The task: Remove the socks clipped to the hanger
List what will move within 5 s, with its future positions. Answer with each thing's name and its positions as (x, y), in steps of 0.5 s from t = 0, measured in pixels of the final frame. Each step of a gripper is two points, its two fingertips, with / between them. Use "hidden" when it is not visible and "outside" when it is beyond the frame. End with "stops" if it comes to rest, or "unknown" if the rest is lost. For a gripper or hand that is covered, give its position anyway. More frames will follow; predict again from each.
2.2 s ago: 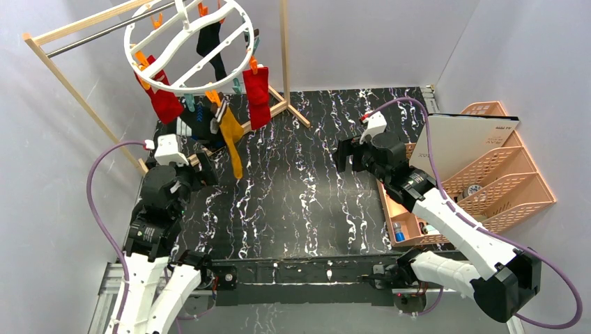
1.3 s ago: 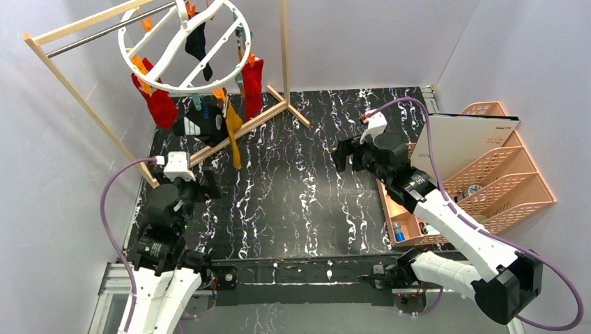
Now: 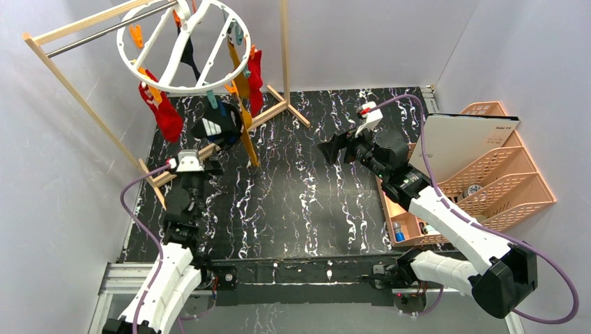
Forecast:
black sock with white and blue markings: (217, 124) (217, 121) (224, 122) (226, 121) (229, 118) (231, 117) (229, 119) (228, 121) (227, 123) (228, 126) (229, 128)
mustard sock with striped cuff: (247, 127) (243, 125) (249, 123) (251, 115) (255, 110) (254, 111) (250, 114) (248, 116) stops
red sock: (255, 82) (250, 77) (251, 76) (243, 67) (239, 60) (240, 56) (240, 55) (239, 54) stops
dark navy sock: (187, 49) (179, 48) (178, 53) (170, 62) (166, 65) (167, 59) (168, 52) (166, 48) stops
mustard sock with brown cuff: (237, 69) (229, 65) (226, 65) (214, 60) (209, 57) (213, 57) (217, 57) (216, 55) stops
robot's left gripper: (180, 146)/(213, 147) (203, 140)/(232, 145) (196, 126)/(225, 129) (205, 109)/(231, 115) (229, 112)/(232, 113) (225, 115)/(226, 116) (224, 120)/(225, 120) (224, 122)/(225, 123) (225, 122)/(226, 123) (226, 123)/(227, 124) (230, 126)/(231, 127)
robot's right gripper: (318, 143)/(341, 135) (317, 145)/(339, 136) (304, 155)/(325, 144) (293, 162)/(313, 150) (289, 163)/(310, 151) (263, 149)/(279, 131) (243, 133)/(250, 118) (235, 105)/(237, 93) (228, 100)/(231, 89) (223, 97)/(226, 87) (220, 97)/(221, 87)

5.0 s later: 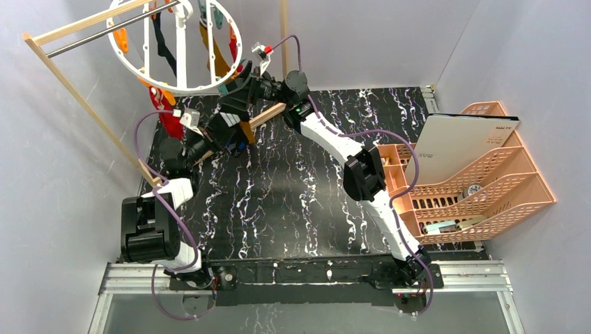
white round clip hanger: (175, 41) (174, 41) (174, 41) (174, 41) (174, 41) (174, 41) (174, 41) (173, 40) (172, 40) (174, 41) (196, 52)
black sock with white and blue markings: (229, 128) (231, 129) (233, 130) (234, 131) (235, 131) (236, 131) (238, 130) (239, 130) (240, 137) (243, 154) (246, 155)
mustard sock with striped cuff: (245, 117) (245, 117) (246, 118) (245, 118) (244, 117) (247, 117) (249, 116) (249, 116) (247, 116) (247, 111) (247, 84)
red sock: (235, 52) (235, 52) (234, 52) (234, 52) (234, 52) (233, 52) (233, 52) (231, 52) (229, 51) (230, 50) (249, 51)
red sock with white pattern: (167, 113) (167, 114) (168, 114) (168, 114) (167, 113) (169, 113) (170, 113) (171, 113) (173, 113) (174, 110) (179, 98)
dark navy sock: (164, 46) (164, 47) (164, 49) (164, 48) (164, 46) (164, 49) (164, 52) (163, 56) (161, 59) (162, 62) (172, 79)
mustard sock with brown cuff: (214, 52) (213, 52) (212, 52) (212, 52) (213, 52) (212, 51) (210, 51) (207, 51) (204, 51) (203, 53) (216, 74)
robot's left gripper: (234, 128)/(235, 128) (236, 132)/(237, 133) (237, 133)/(237, 133) (238, 133)/(239, 134) (240, 135)/(241, 135) (242, 135)/(242, 136) (243, 135)/(243, 136) (243, 135)/(244, 136) (246, 139)/(247, 139) (247, 140)/(247, 140) (252, 140)/(253, 140)
robot's right gripper: (218, 99)/(219, 89) (218, 98)/(219, 88) (218, 93)/(220, 83) (219, 89)/(220, 82) (216, 93)/(217, 85) (215, 93)/(216, 86) (220, 88)/(222, 82) (220, 87)/(222, 83) (222, 83)/(222, 83) (221, 92)/(224, 82) (236, 112)/(241, 108)

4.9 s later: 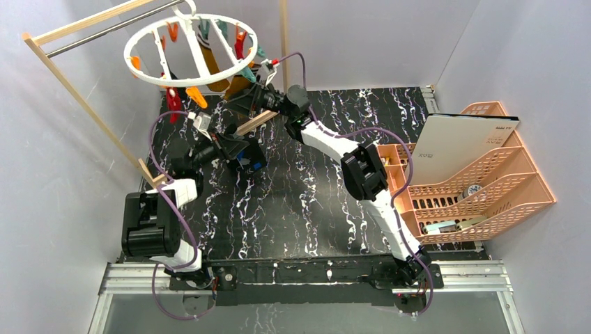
white round clip hanger: (190, 50) (193, 50) (189, 49) (189, 48) (188, 49) (188, 48) (184, 45) (176, 41) (178, 46) (180, 44) (183, 42)
black sock with white and blue markings: (244, 154) (266, 160) (294, 168) (307, 171) stops
mustard sock with striped cuff: (239, 90) (247, 92) (247, 103) (250, 112) (255, 114) (244, 112) (250, 116) (252, 130) stops
red sock: (240, 48) (250, 60) (253, 72) (251, 63) (252, 67) (253, 72) (251, 74) (243, 75) (240, 72) (248, 73) (250, 74)
red sock with white pattern: (173, 99) (180, 105) (182, 114) (188, 115) (168, 111) (169, 104) (160, 113) (167, 111) (167, 115) (161, 115) (159, 108)
dark navy sock: (171, 77) (177, 79) (183, 81) (178, 69) (178, 60) (185, 65) (180, 51) (167, 48) (168, 58) (172, 48) (184, 46)
mustard sock with brown cuff: (211, 66) (219, 70) (223, 65) (223, 63) (225, 66) (231, 66) (224, 65) (221, 58) (211, 63) (228, 63) (235, 64)
robot's left gripper: (248, 141)/(248, 141) (271, 144)/(272, 144) (312, 161)/(317, 164) (280, 143)/(302, 156) (237, 135)/(266, 146) (209, 125)/(237, 132) (223, 120)/(246, 131) (224, 107)/(245, 118) (256, 109)/(269, 117) (251, 99)/(257, 101) (261, 99)/(266, 100)
robot's right gripper: (224, 103)/(228, 96) (256, 113)/(260, 106) (295, 132)/(291, 113) (295, 142)/(314, 132) (277, 136)/(290, 129) (253, 124)/(263, 116) (252, 120)/(252, 120) (254, 133)/(254, 133) (250, 133)/(250, 133) stops

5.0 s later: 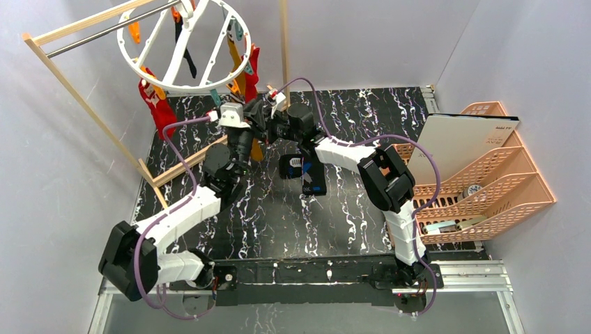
mustard sock with striped cuff: (250, 128) (250, 130) (249, 132) (243, 138) (236, 144) stops
red sock: (251, 75) (240, 67) (236, 65) (245, 79) (255, 89) (253, 94) (253, 89) (250, 89) (255, 90) (252, 94) (253, 88)
red sock with white pattern: (159, 108) (164, 112) (167, 113) (162, 104) (156, 86) (158, 84) (152, 87) (150, 89) (155, 83) stops
dark navy sock: (185, 46) (171, 49) (166, 49) (178, 48) (202, 39) (213, 42) (199, 41) (192, 44) (205, 40) (204, 38) (199, 38)
mustard sock with brown cuff: (236, 65) (220, 62) (213, 60) (224, 60) (247, 53) (253, 51) (245, 57) (238, 71) (248, 55) stops
robot's left gripper: (253, 98)/(259, 99) (225, 101)/(236, 101) (236, 93)/(246, 93) (212, 94)/(224, 94) (191, 106)/(206, 106) (192, 124)/(225, 130) (191, 95)/(224, 102) (194, 113)/(218, 113) (194, 105)/(216, 105) (195, 103)/(215, 102) (203, 103)/(220, 101)
robot's right gripper: (249, 132)/(249, 132) (251, 135)/(251, 135) (255, 136)/(255, 136) (246, 142)/(246, 142) (237, 152)/(237, 152) (233, 153)/(233, 153) (234, 153)/(234, 153) stops

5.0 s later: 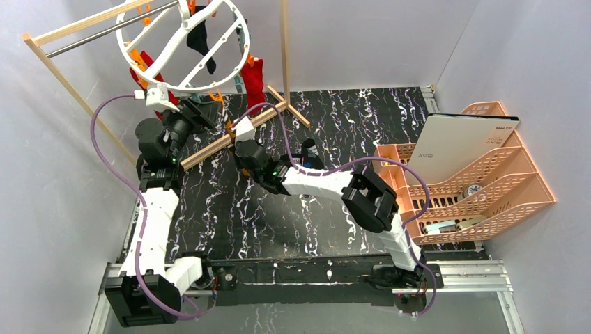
mustard sock with striped cuff: (235, 145) (235, 145) (234, 145) (233, 145) (233, 145) (233, 145) (233, 145) (247, 168) (278, 174) (296, 173) (296, 169)
red sock: (253, 88) (249, 87) (251, 90) (253, 91) (250, 89) (249, 87) (249, 87) (251, 93) (245, 111) stops
red sock with white pattern: (154, 85) (152, 87) (154, 88) (155, 84) (153, 89) (153, 92) (154, 92) (156, 90) (158, 79) (156, 70) (151, 73)
dark navy sock: (199, 38) (194, 38) (199, 38) (204, 36) (197, 37) (193, 39) (193, 40) (202, 44) (221, 52) (225, 56) (217, 58)
mustard sock with brown cuff: (244, 54) (238, 61) (242, 57) (246, 54) (242, 55) (238, 57) (239, 57) (246, 59) (257, 81) (257, 89) (254, 80)
robot's left gripper: (201, 104)/(218, 102) (213, 101)/(231, 100) (209, 99)/(227, 96) (208, 98)/(224, 95) (207, 93)/(222, 90) (213, 92)/(221, 91) (213, 91)/(220, 90) (203, 90)/(211, 89) (173, 97)/(182, 96) (143, 106)/(179, 98) (125, 108)/(162, 97)
robot's right gripper: (236, 148)/(236, 148) (234, 150)/(234, 150) (232, 150)/(232, 150) (232, 150)/(232, 150) (233, 151)/(233, 151) (233, 151)/(233, 151) (233, 151)/(233, 151) (267, 172)/(267, 172) (285, 156)/(309, 146) (251, 148)/(270, 132) (254, 130)/(272, 115)

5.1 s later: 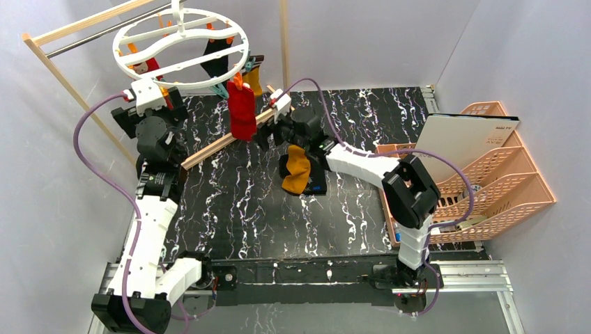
red sock: (242, 111) (235, 106) (239, 105) (236, 111) (234, 118) (224, 120) (222, 121) (218, 125) stops
red sock with white pattern: (151, 74) (154, 74) (152, 74) (154, 75) (152, 74) (157, 67) (162, 68) (156, 53) (161, 55) (160, 52) (164, 51)
dark navy sock: (216, 58) (225, 59) (221, 61) (224, 60) (222, 61) (225, 62) (231, 64) (227, 56) (234, 57) stops
mustard sock with brown cuff: (253, 78) (257, 82) (252, 80) (254, 83) (252, 85) (249, 91) (255, 98) (249, 93) (256, 100) stops
robot's left gripper: (126, 108)/(163, 97) (121, 109)/(159, 97) (120, 110)/(158, 97) (120, 111)/(158, 99) (136, 107)/(173, 98) (172, 117)/(204, 115) (193, 119)/(220, 116) (204, 106)/(224, 105) (209, 101)/(222, 99) (200, 92)/(214, 91) (208, 92)/(221, 91)
robot's right gripper: (252, 135)/(269, 120) (243, 123)/(256, 109) (243, 129)/(253, 117) (237, 132)/(244, 124) (236, 139)/(236, 139) (222, 152)/(222, 152) (227, 146)/(227, 146) (222, 149)/(222, 149) stops

